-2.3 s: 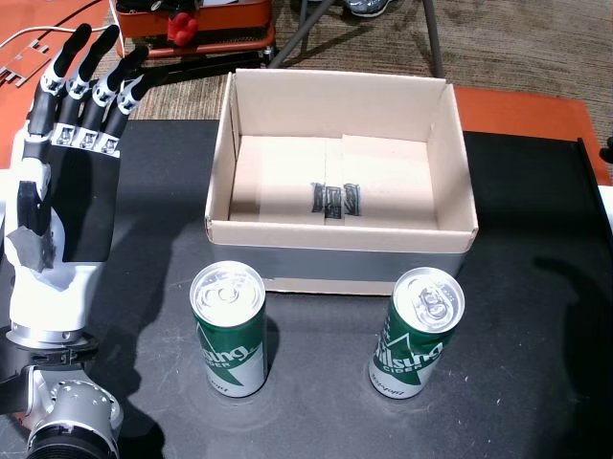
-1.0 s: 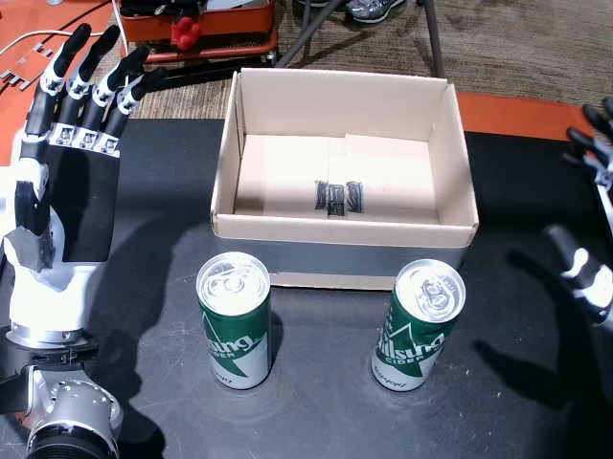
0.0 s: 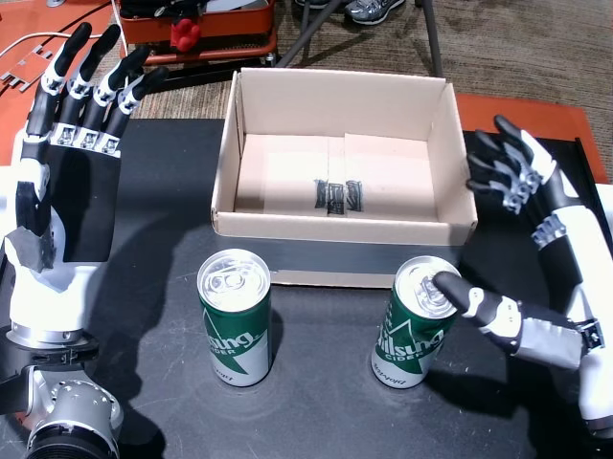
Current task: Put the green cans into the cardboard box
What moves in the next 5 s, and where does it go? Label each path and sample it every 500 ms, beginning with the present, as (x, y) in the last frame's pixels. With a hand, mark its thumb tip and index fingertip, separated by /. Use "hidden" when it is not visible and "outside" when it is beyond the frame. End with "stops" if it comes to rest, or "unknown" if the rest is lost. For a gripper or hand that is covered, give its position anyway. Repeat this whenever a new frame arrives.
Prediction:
green soda can: (416, 320) (416, 320) (416, 320) (416, 320) (416, 320) (416, 320) (416, 320) (417, 320) (414, 321) (401, 323) (390, 325)
right robot hand: (437, 278)/(498, 120) (430, 278)/(476, 142) (427, 279)/(463, 143) (423, 282)/(451, 147) (418, 287)/(443, 159) (401, 300)/(421, 184) (386, 315)/(405, 205) (375, 318)/(393, 215) (360, 322)/(374, 230) (340, 333)/(351, 247) (327, 342)/(336, 256)

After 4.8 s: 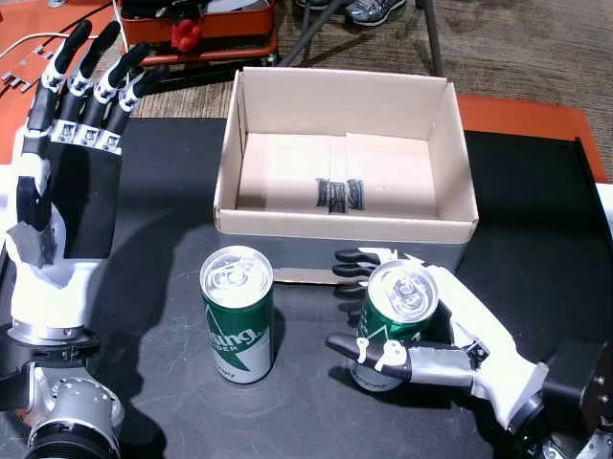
green soda can: (392, 325) (388, 326) (384, 327) (384, 327) (384, 327) (387, 326) (398, 323) (400, 324) (403, 325) (408, 313) (427, 229)
right robot hand: (329, 340)/(338, 255) (324, 343)/(334, 257) (319, 346)/(329, 258) (318, 345)/(329, 262) (319, 341)/(329, 265) (318, 341)/(331, 283) (324, 331)/(350, 302) (323, 333)/(354, 304) (324, 332)/(359, 305) (329, 312)/(365, 291) (344, 232)/(379, 210)

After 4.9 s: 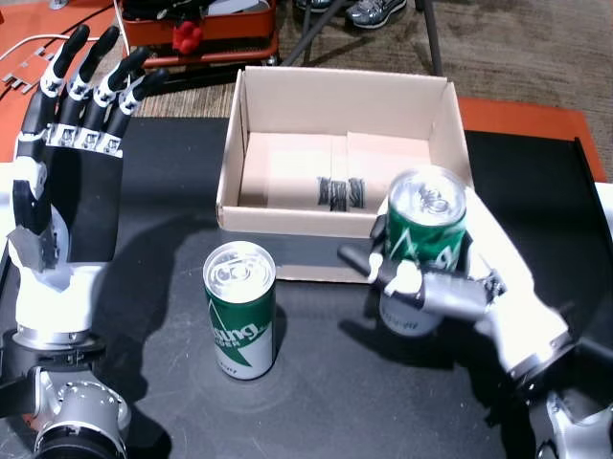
green soda can: (421, 251) (450, 145) (450, 79) (450, 13) (425, 11) (394, 26) (362, 40) (385, 95) (408, 149) (428, 180) (425, 189)
left robot hand: (42, 95)/(84, 28) (45, 83)/(92, 18) (49, 82)/(97, 17) (53, 81)/(102, 16) (53, 79)/(103, 14) (52, 78)/(104, 13) stops
right robot hand: (341, 251)/(374, 230) (357, 153)/(395, 127) outside outside outside outside (316, 70)/(350, 19) (308, 76)/(348, 14) (301, 82)/(347, 10) (297, 78)/(352, 5) (291, 66)/(354, 1)

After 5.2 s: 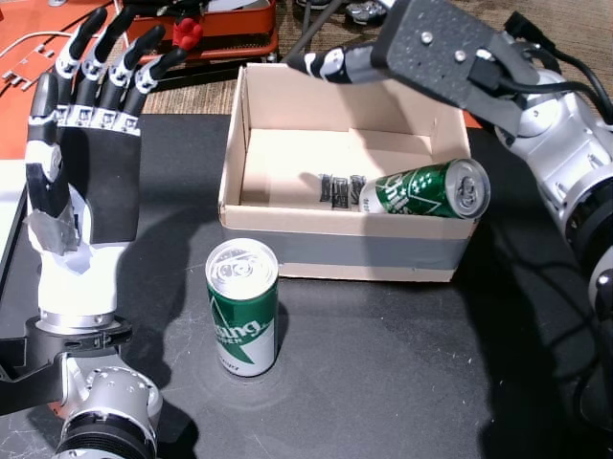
left robot hand: (49, 75)/(102, 11) (52, 76)/(103, 11) (45, 74)/(96, 10) (50, 73)/(93, 7) (55, 73)/(100, 7) (86, 87)/(124, 10) (204, 168)/(217, 44) (262, 218)/(269, 80) (249, 207)/(257, 78) (258, 216)/(267, 89) (298, 240)/(296, 114)
right robot hand: (289, 61)/(354, 0) (299, 4)/(369, 0) (436, 0)/(508, 0) (518, 47)/(589, 0) (505, 127)/(565, 36) (497, 192)/(547, 67) (504, 200)/(555, 74) (513, 202)/(565, 76) (523, 207)/(574, 80) (536, 207)/(583, 81) (556, 204)/(599, 81)

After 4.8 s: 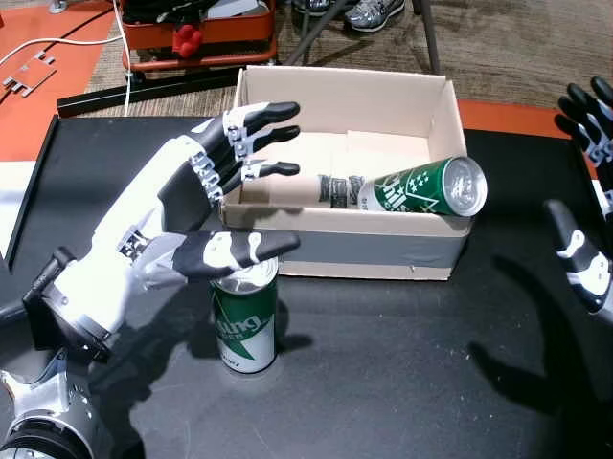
green soda can: (246, 304) (246, 304) (246, 304) (246, 304) (251, 307) (251, 307) (251, 307) (258, 310) (273, 318) (285, 324) (295, 330)
left robot hand: (297, 240)/(297, 108) (301, 240)/(295, 123) (305, 244)/(300, 128) (309, 246)/(306, 131) (322, 275)/(325, 168) (315, 306)/(318, 195) (304, 303)/(307, 191) (316, 305)/(318, 203) (331, 319)/(334, 227) (344, 332)/(348, 244) (354, 348)/(360, 260)
right robot hand: (552, 204)/(596, 81) (562, 205)/(603, 79) (571, 201)/(609, 77) (577, 186)/(611, 73) (586, 189)/(611, 77) (604, 189)/(611, 83) (607, 190)/(611, 86) (606, 193)/(611, 86) (609, 195)/(611, 90) outside outside

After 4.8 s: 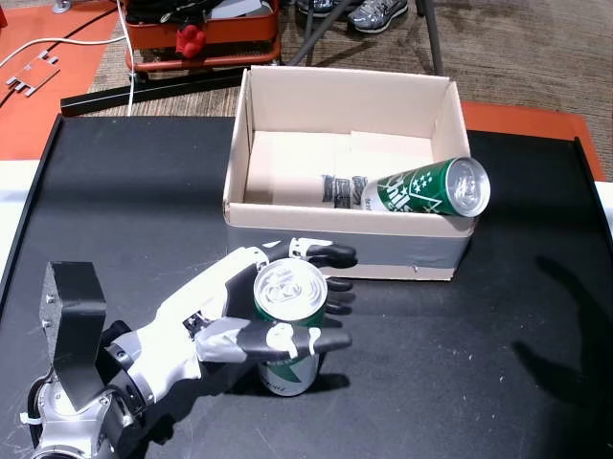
green soda can: (289, 327) (305, 337) (321, 346) (330, 351) (330, 351) (331, 351) (312, 344) (302, 343) (296, 346) (293, 345) (291, 342)
left robot hand: (349, 339)/(353, 252) (364, 366)/(372, 276) (377, 386)/(389, 295) (378, 386)/(390, 297) (377, 386)/(390, 299) (376, 384)/(385, 312) (376, 379)/(365, 321) (373, 374)/(351, 316) (373, 355)/(344, 314) (370, 349)/(343, 312) (369, 352)/(352, 314)

